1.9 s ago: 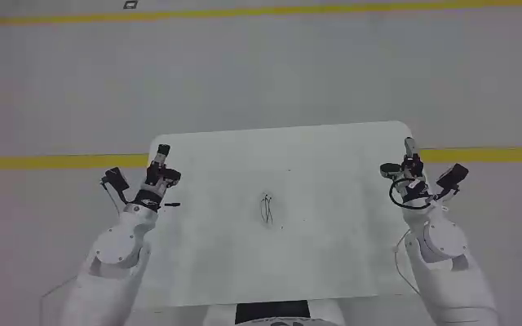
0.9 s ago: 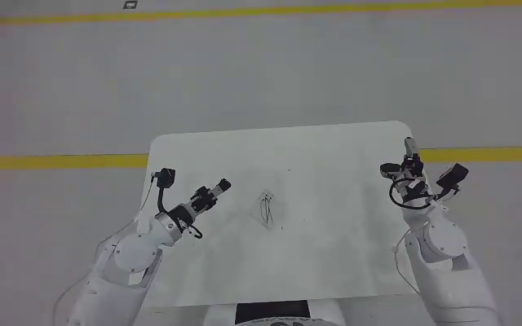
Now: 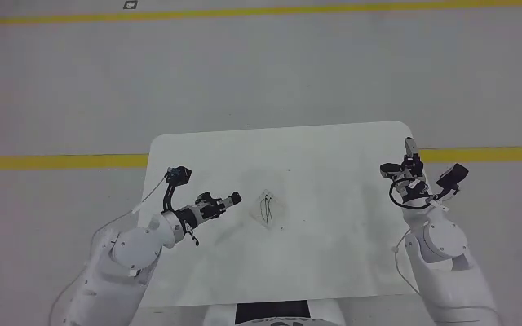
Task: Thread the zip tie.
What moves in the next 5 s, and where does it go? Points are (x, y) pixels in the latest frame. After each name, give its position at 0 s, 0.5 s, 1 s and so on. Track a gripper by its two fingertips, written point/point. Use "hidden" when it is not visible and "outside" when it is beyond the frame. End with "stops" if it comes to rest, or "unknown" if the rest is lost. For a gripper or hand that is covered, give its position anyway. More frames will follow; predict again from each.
robot's left gripper: (209, 201)/(239, 196) (206, 200)/(239, 197) (208, 201)/(243, 200) (212, 205)/(254, 208) (221, 202)/(265, 214) (228, 202)/(271, 217) (239, 199)/(281, 214) (244, 199)/(286, 214) (245, 198)/(287, 213) (245, 197)/(287, 211) (256, 199)/(277, 206)

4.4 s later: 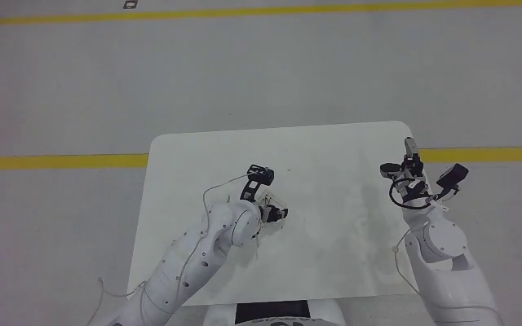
robot's left gripper: (245, 197)/(286, 212) (252, 198)/(282, 208) (264, 204)/(267, 205) (263, 204)/(271, 206) (262, 204)/(274, 207) (263, 204)/(273, 207) (266, 205)/(269, 206) (266, 204)/(270, 205) (267, 205)/(270, 206) (268, 203)/(268, 203) (266, 205)/(266, 205)

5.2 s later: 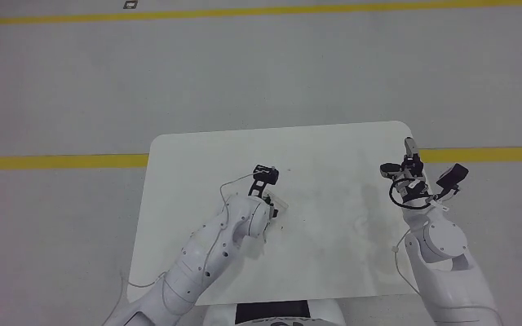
robot's left gripper: (266, 205)/(267, 205) (269, 197)/(269, 197) (269, 196)/(269, 197) (262, 195)/(275, 200) (267, 200)/(276, 203) (269, 201)/(276, 203) (269, 200)/(276, 203) (270, 201)/(277, 204) (262, 200)/(271, 203) stops

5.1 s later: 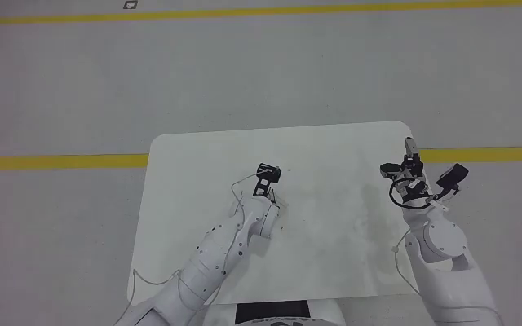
black zip tie: (270, 205) (269, 205) (268, 206) (261, 213) (250, 228) (250, 237) (244, 230) (232, 224) (231, 217) stops
robot's left gripper: (260, 198)/(270, 202) (265, 200)/(265, 200) (261, 201)/(262, 201) (255, 208)/(256, 208) (250, 227)/(250, 227) (250, 237)/(251, 238) (247, 231)/(247, 231) (233, 226)/(233, 226) (237, 219)/(237, 219) (233, 218)/(233, 218) (233, 218)/(233, 218)
robot's right gripper: (410, 137)/(386, 166) (410, 137)/(386, 166) (410, 137)/(386, 166) (410, 137)/(386, 166) (410, 137)/(386, 166) (410, 137)/(386, 166) (410, 137)/(386, 166) (410, 137)/(386, 166) (410, 137)/(386, 166) (410, 137)/(386, 166) (339, 131)/(344, 154)

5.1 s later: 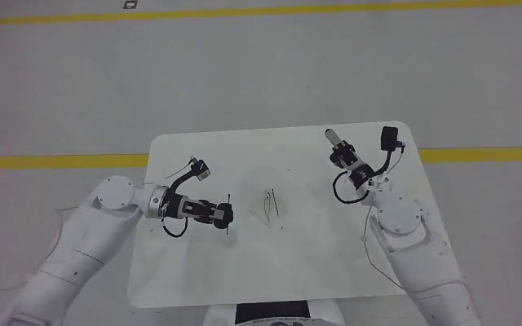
robot's right gripper: (327, 130)/(336, 152) (319, 129)/(331, 150) (283, 125)/(301, 144) (271, 130)/(289, 148) (252, 153)/(265, 168) (249, 163)/(253, 182) (244, 169)/(249, 187) (240, 177)/(245, 195) (235, 190)/(242, 201) (231, 198)/(235, 203) (233, 202)/(235, 204)

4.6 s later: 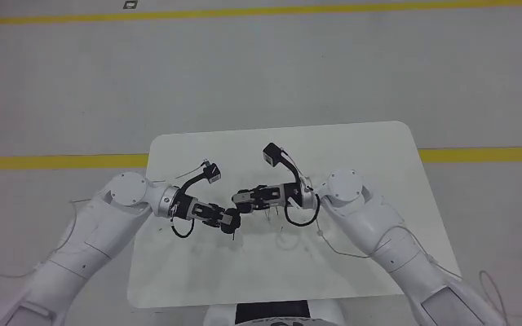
black zip tie: (236, 219) (236, 219) (236, 219) (236, 219) (236, 219) (237, 216) (239, 206) (238, 193) (237, 184) (235, 175) (235, 163)
robot's left gripper: (240, 224)/(240, 224) (240, 224)/(240, 224) (240, 224)/(240, 224) (240, 224)/(240, 224) (240, 224)/(240, 224) (240, 224)/(241, 224) (233, 223)/(236, 220) (233, 219)/(237, 216) (234, 190)/(231, 184) (235, 187)/(229, 178) (235, 185)/(226, 176)
robot's right gripper: (232, 199)/(235, 203) (233, 203)/(235, 204) (232, 202)/(235, 205) (232, 201)/(234, 203) (234, 201)/(234, 201) (235, 199)/(235, 199) (239, 190)/(239, 190) (240, 185)/(240, 185) (244, 163)/(244, 163) (247, 154)/(247, 155) (248, 148)/(248, 149)

